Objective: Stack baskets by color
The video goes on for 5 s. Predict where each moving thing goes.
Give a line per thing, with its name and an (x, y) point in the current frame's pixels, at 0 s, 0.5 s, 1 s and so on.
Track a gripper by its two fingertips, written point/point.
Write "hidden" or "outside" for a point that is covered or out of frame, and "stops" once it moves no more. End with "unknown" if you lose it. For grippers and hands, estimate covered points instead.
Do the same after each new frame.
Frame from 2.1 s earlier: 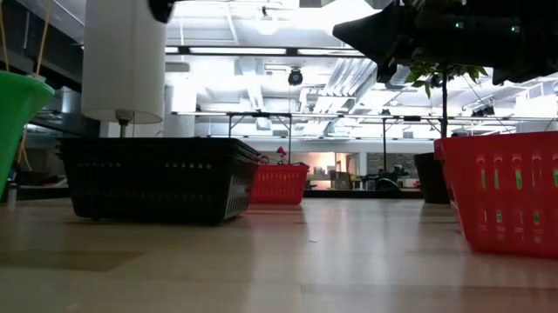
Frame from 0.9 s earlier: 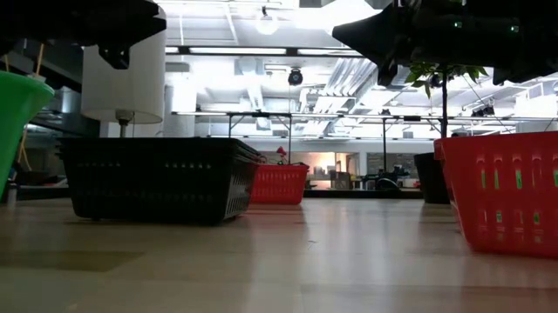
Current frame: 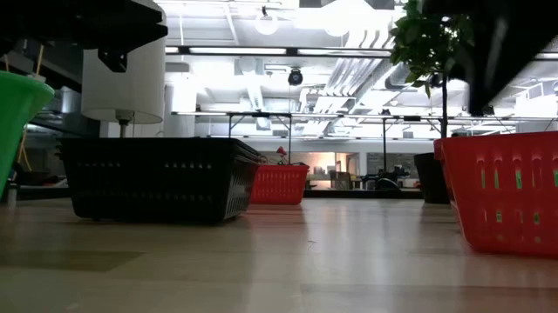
red plastic basket: (504, 192) (505, 192) (507, 191) (428, 154) (348, 117) (278, 86) (264, 117) (267, 148) (271, 159) stops
robot's right gripper: (488, 97)/(471, 115) (523, 160)/(506, 172) outside/(547, 219) (494, 153)/(493, 153) (336, 80)/(336, 80) (290, 85)/(290, 85) (265, 116)/(265, 116) (265, 144)/(265, 144) (265, 146)/(264, 145) (275, 135)/(273, 129) (271, 128)/(271, 128)

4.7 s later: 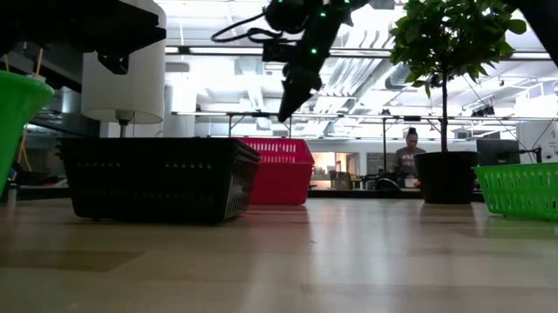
red plastic basket: (272, 162) (272, 162) (275, 175) (276, 181) stops
robot's left gripper: (165, 32)/(159, 21) (166, 35)/(160, 25) (166, 35)/(160, 24) (165, 36)/(160, 26) (165, 38)/(160, 28) (165, 37)/(160, 27) (166, 37)/(161, 27) (165, 37)/(160, 25) (155, 13)/outside outside outside
robot's right gripper: (279, 122)/(279, 121) (260, 119)/(260, 119) (256, 144)/(256, 144) (255, 129)/(255, 129) (321, 80)/(321, 80) (361, 57)/(361, 57) (370, 50)/(370, 50) stops

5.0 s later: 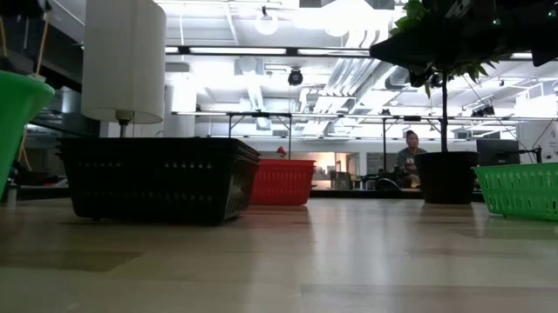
green plastic basket: (16, 123) (12, 108) (62, 63) (112, 18) (193, 69) (189, 119) (185, 134) (186, 141) hidden hidden hidden
robot's left gripper: outside outside outside outside (203, 49)/(203, 49) (207, 109)/(207, 109) (199, 124)/(199, 124) (199, 133)/(199, 133) (201, 131)/(200, 133) (210, 121)/(209, 125) (234, 123)/(234, 123)
robot's right gripper: (369, 52)/(369, 52) (368, 55)/(368, 55) (368, 55)/(368, 55) (368, 55)/(368, 55) (369, 58)/(369, 58) (371, 67)/(371, 67) (372, 72)/(372, 72) stops

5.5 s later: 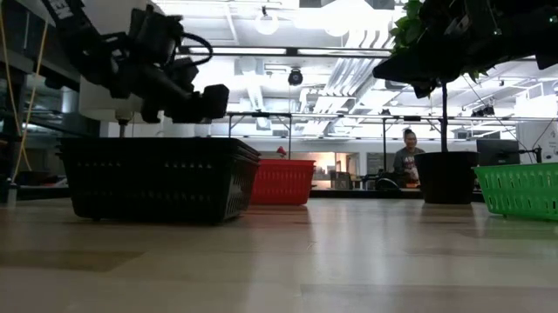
green plastic basket: (523, 190) (523, 190) (523, 190) (523, 190) (523, 190) (523, 190) (523, 190) (523, 190) (523, 190) (504, 178) (434, 134)
robot's left gripper: (208, 121)/(208, 121) (201, 147)/(201, 147) (235, 103)/(235, 103) (218, 20)/(218, 20) (167, 23)/(167, 23) (163, 33)/(163, 33) (163, 35)/(163, 35) stops
robot's right gripper: (372, 73)/(372, 73) (372, 73)/(372, 73) (372, 73)/(372, 73) (370, 62)/(370, 62) (369, 52)/(369, 52) (430, 96)/(430, 96) (546, 148)/(546, 148) outside outside outside outside

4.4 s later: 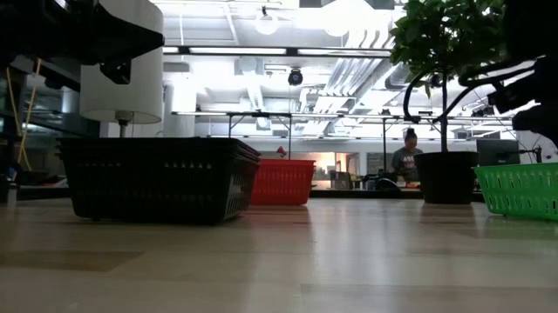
green plastic basket: (523, 190) (453, 146) (382, 101) (312, 57) (293, 41) (296, 43) (249, 71) (201, 107) (186, 131) (188, 142) hidden
robot's left gripper: (163, 39)/(163, 39) (163, 39)/(163, 39) (163, 38)/(163, 38) (163, 39)/(163, 39) (169, 28)/(169, 28) (172, 22)/(172, 22) outside outside outside outside outside
robot's right gripper: outside outside (429, 116)/(429, 116) (305, 41)/(305, 41) (304, 35)/(304, 35) (306, 33)/(306, 33) (266, 70)/(266, 70) (214, 121)/(214, 121) (209, 137)/(209, 137) (205, 139)/(213, 142) (240, 124)/(254, 121)

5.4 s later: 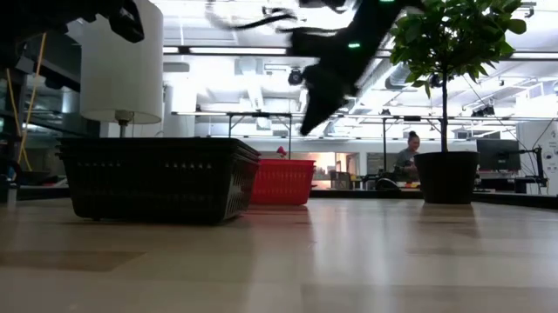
robot's left gripper: outside outside (189, 37)/(189, 37) (169, 28)/(169, 28) (130, 48)/(130, 48) (125, 61)/(125, 61) stops
robot's right gripper: (299, 134)/(306, 130) (340, 26)/(339, 41) (353, 22)/(353, 23) (356, 35)/(356, 35) (357, 35)/(357, 35) (359, 35)/(359, 35) (374, 44)/(374, 44) (410, 38)/(410, 38) (425, 55)/(425, 55) (437, 89)/(437, 89) (431, 89)/(431, 89)

